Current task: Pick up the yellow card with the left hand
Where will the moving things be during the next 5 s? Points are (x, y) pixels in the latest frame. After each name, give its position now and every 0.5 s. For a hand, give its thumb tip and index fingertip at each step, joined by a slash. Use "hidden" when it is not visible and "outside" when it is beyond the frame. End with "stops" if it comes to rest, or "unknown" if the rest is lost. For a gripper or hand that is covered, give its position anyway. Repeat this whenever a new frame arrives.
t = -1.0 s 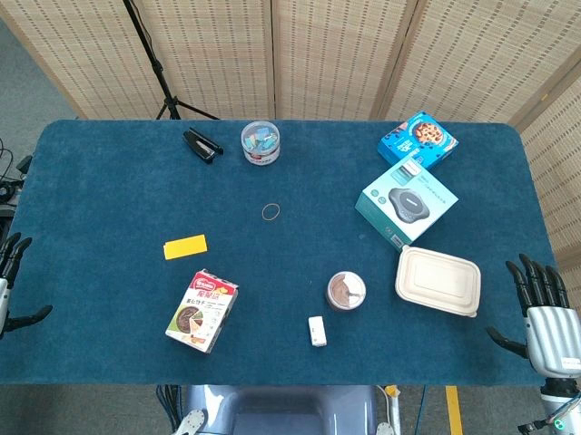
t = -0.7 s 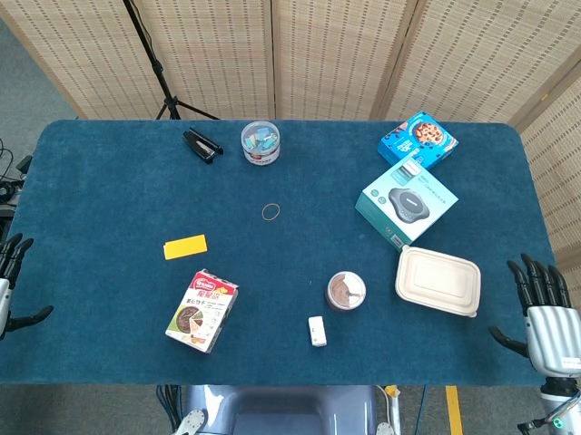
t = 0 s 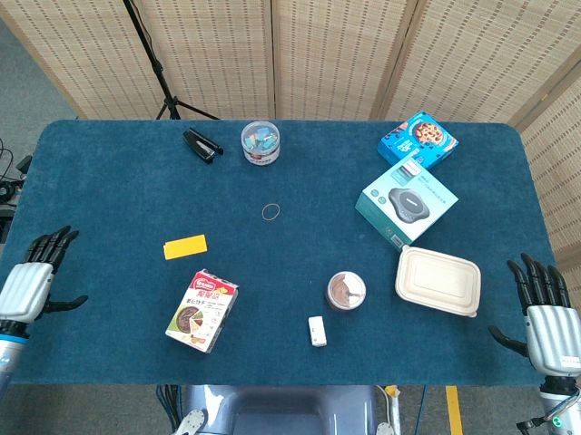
left robot hand: (87, 297)/(78, 232) (133, 272)/(131, 212) (154, 264)/(155, 210) (160, 264)/(163, 212) (168, 259)/(170, 209) (170, 255)/(174, 227) (169, 254)/(171, 245) (169, 252)/(170, 247) (169, 251)/(171, 248) (171, 247)/(174, 245) (191, 237)/(193, 235)

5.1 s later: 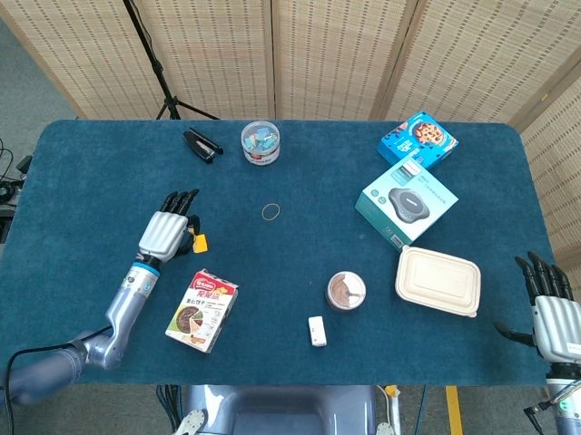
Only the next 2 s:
yellow tape strip: (195, 240) (214, 233) (173, 250) (129, 269) (99, 281)
left robot hand: (193, 236)/(196, 234) (205, 225)/(209, 223) (161, 243)/(159, 221) (112, 263)/(104, 221) (80, 276)/(68, 220)

